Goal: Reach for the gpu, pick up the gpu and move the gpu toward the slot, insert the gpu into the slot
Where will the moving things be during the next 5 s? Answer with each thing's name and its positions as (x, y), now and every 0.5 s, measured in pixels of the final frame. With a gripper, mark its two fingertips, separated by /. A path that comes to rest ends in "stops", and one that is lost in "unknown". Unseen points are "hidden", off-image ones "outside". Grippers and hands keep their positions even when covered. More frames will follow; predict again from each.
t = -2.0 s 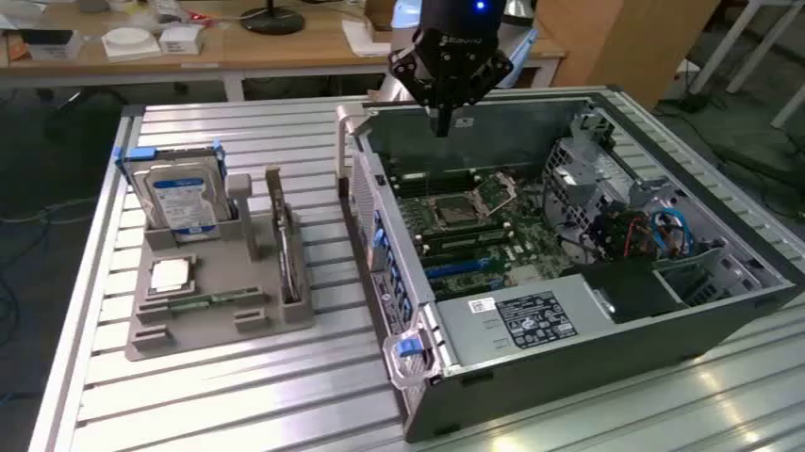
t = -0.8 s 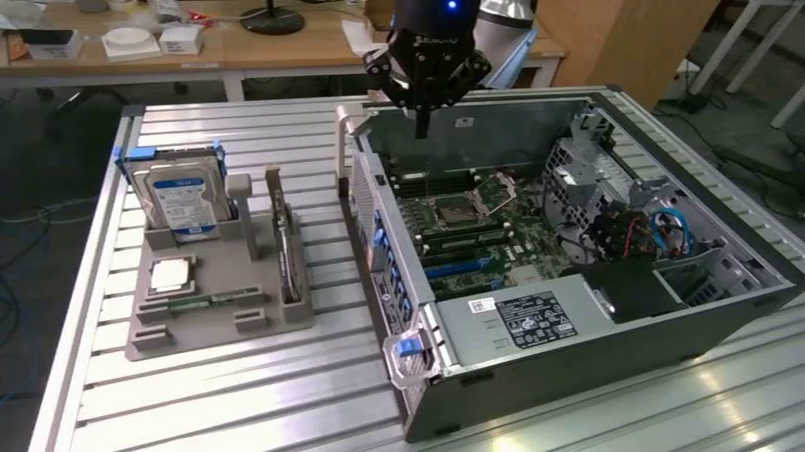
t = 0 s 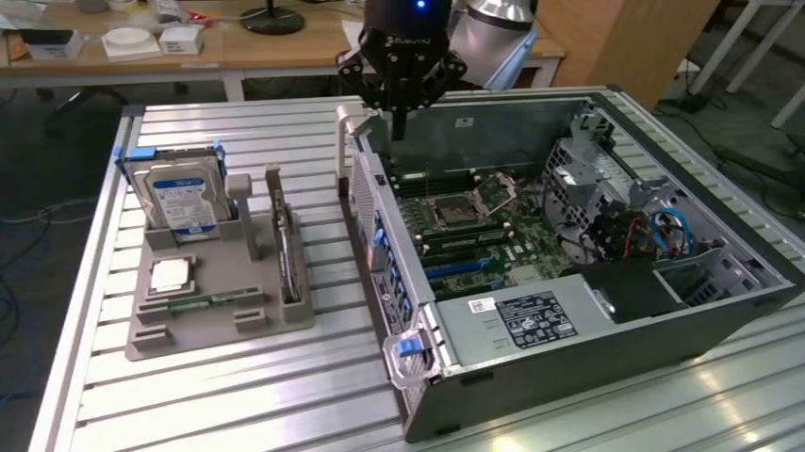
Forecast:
gripper: (396, 136)/(396, 136) (382, 137)/(382, 137) (368, 139)/(368, 139) (355, 140)/(355, 140) (341, 141)/(340, 141) (324, 143)/(324, 143) (308, 145)/(308, 145) (293, 146)/(293, 146) (280, 148)/(280, 148) (270, 149)/(269, 149) (270, 149)/(269, 149)

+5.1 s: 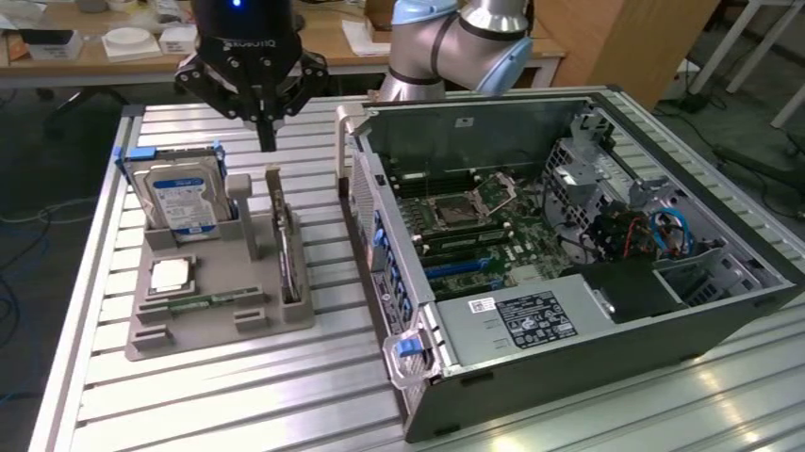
gripper: (269, 149)/(269, 149) (260, 149)/(260, 149) (254, 150)/(253, 150) (253, 150)/(253, 150) (253, 150)/(253, 150) (256, 150)/(248, 151) (268, 149)/(236, 151) (274, 152)/(229, 156) (277, 157)/(228, 163) (277, 162)/(229, 170) (278, 168)/(230, 176)

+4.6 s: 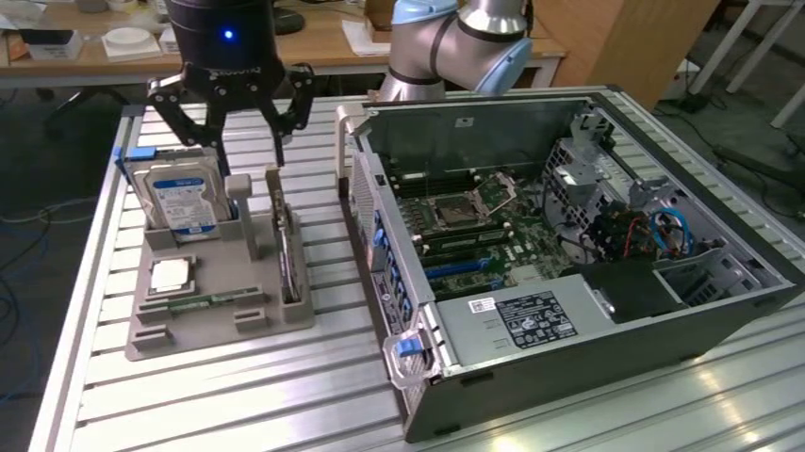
gripper: (277, 163)/(229, 171) (278, 170)/(231, 177) (280, 177)/(233, 183) (281, 184)/(234, 189) (282, 190)/(236, 195) (283, 198)/(237, 203) (284, 206)/(239, 212) (285, 214)/(241, 219) (287, 222)/(243, 228) (290, 229)/(246, 235) (299, 232)/(257, 238)

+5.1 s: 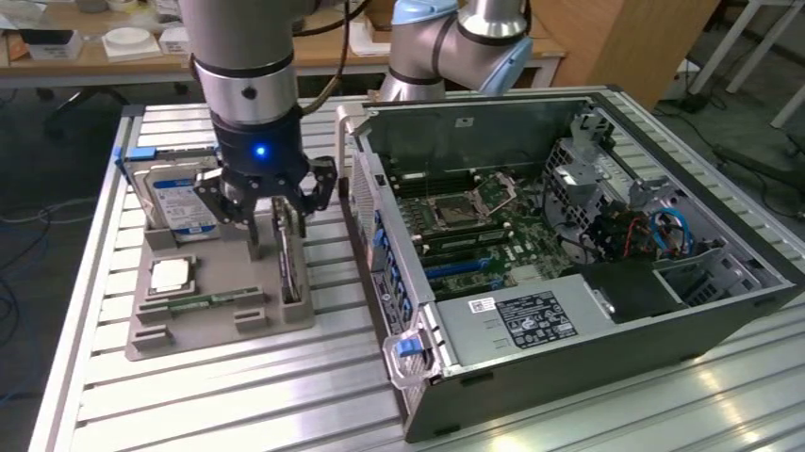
gripper: (301, 233)/(259, 239) (303, 239)/(261, 245) (304, 244)/(262, 249) (304, 249)/(263, 253) (304, 252)/(264, 256) (304, 250)/(264, 254) (303, 247)/(264, 252) (303, 247)/(264, 252) (303, 247)/(264, 252) (300, 248)/(268, 252) (293, 250)/(275, 252)

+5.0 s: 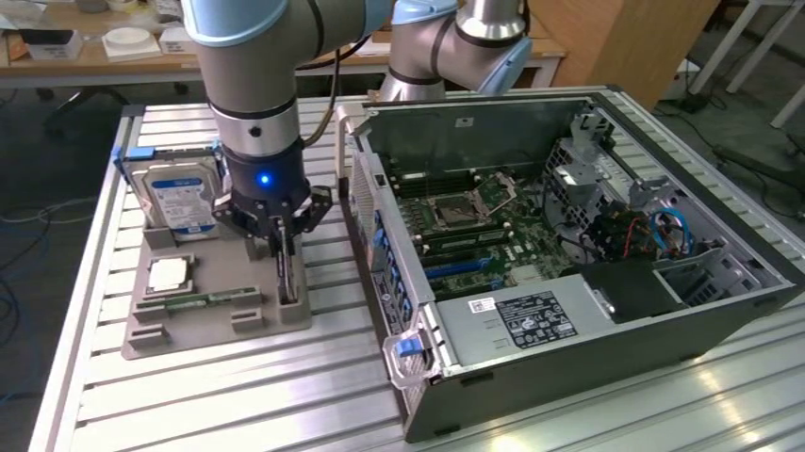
graphics card: (282, 241) (282, 241) (282, 241) (282, 241) (281, 235) (279, 229) (278, 221) (277, 213) (275, 202) (274, 192) (273, 184)
gripper: (293, 250)/(275, 252) (291, 250)/(278, 252) (291, 250)/(278, 252) (291, 250)/(278, 251) (290, 244)/(277, 246) (289, 238)/(275, 240) (288, 232)/(274, 233) (287, 224)/(273, 225) (286, 215)/(271, 216) (284, 204)/(269, 205) (283, 195)/(268, 196)

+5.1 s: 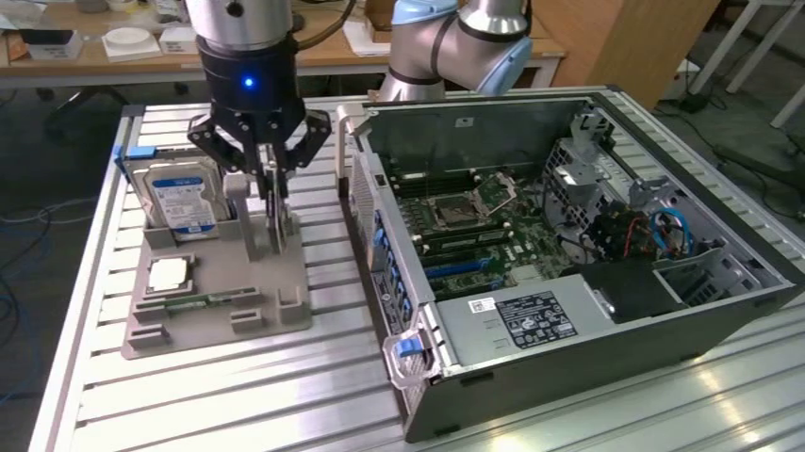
graphics card: (273, 182) (272, 173) (271, 164) (269, 155) (268, 143) (270, 135) (280, 131) (285, 122) (296, 116) (309, 113) (328, 111)
gripper: (283, 194)/(267, 195) (282, 191)/(267, 193) (281, 182)/(265, 184) (279, 169)/(263, 171) (277, 157)/(261, 158) (279, 150)/(262, 152) (290, 149)/(274, 150) (293, 138)/(276, 139) (303, 133)/(286, 135) (316, 131)/(300, 132) (333, 129)/(316, 130)

